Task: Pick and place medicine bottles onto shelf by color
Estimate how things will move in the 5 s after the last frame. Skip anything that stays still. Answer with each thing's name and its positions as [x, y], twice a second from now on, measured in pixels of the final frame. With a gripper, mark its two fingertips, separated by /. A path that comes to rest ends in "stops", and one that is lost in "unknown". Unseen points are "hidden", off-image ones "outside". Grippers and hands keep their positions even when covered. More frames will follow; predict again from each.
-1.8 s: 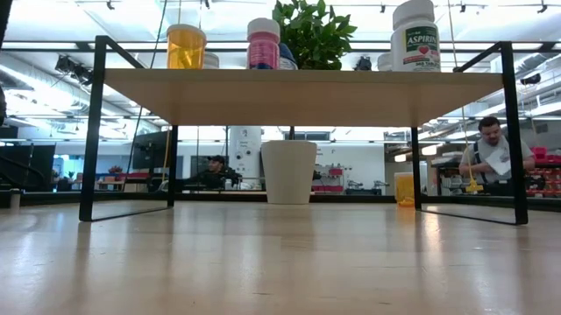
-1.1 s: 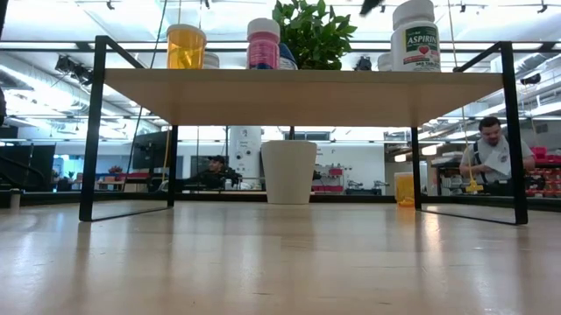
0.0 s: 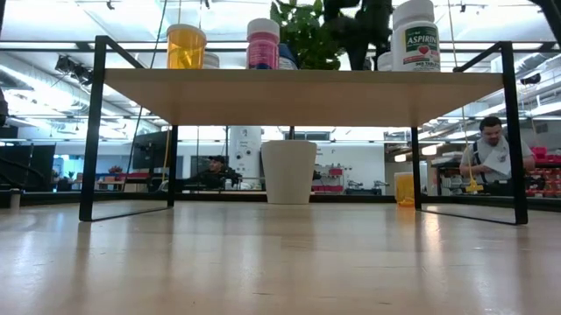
amber pill bottle with white cap: [406, 188] [406, 188] [406, 188] [406, 188] [406, 188] [403, 188] [404, 188] [407, 188] [407, 188] [408, 188] [422, 187]
right gripper: [355, 77]/[361, 77] [380, 84]/[397, 85] [405, 91]/[433, 93] [410, 118]/[443, 120] [407, 151]/[437, 155] [397, 170]/[424, 174] [392, 174]/[419, 176] [393, 174]/[420, 176] [393, 174]/[420, 176] [394, 176]/[419, 177] [407, 173]/[432, 174]

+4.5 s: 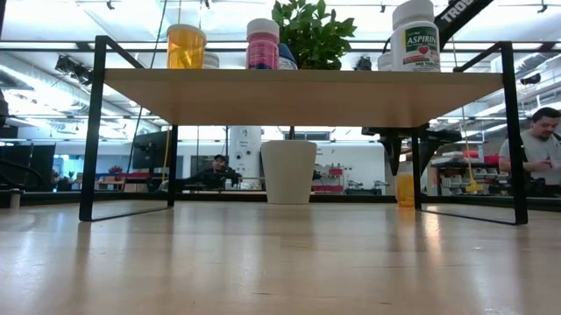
amber pill bottle with white cap: [408, 188] [422, 187] [434, 154] hidden [375, 34] [332, 19] [332, 25] [331, 24] [337, 40] [338, 48] [337, 62]
right gripper: [394, 176]/[419, 177] [407, 173]/[432, 174] [420, 140]/[445, 139] [399, 78]/[424, 78] [373, 15]/[395, 19] [327, 0]/[350, 6] [325, 2]/[350, 15] [325, 0]/[350, 13] [327, 17]/[354, 28] [327, 27]/[355, 36] [325, 45]/[355, 51]

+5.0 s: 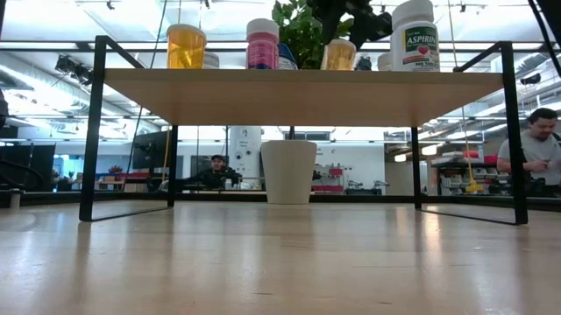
amber pill bottle with white cap: [337, 62] [337, 69] [337, 75] [337, 75] [337, 74] [337, 76] stops
right gripper: [325, 45]/[355, 51] [323, 53]/[353, 59] [322, 60]/[352, 65] [323, 59]/[353, 64] [323, 57]/[354, 63] [318, 45]/[348, 57] [320, 26]/[346, 45] [342, 0]/[362, 16] outside outside outside

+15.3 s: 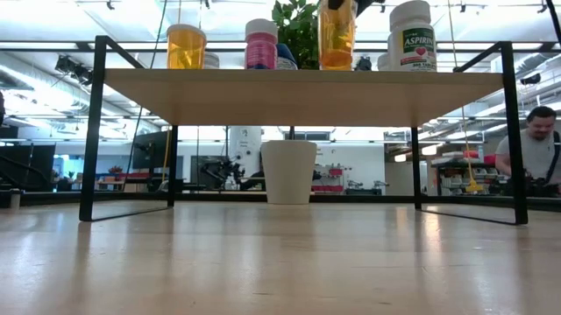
amber pill bottle with white cap: [337, 31] [332, 37] [337, 40] [338, 46] stops
right gripper: [332, 9]/[353, 18] [327, 14]/[349, 25] [333, 17]/[354, 27] [334, 19]/[354, 30] [333, 8]/[349, 27] outside outside outside outside [457, 8]/[463, 12] [437, 28]/[442, 33]

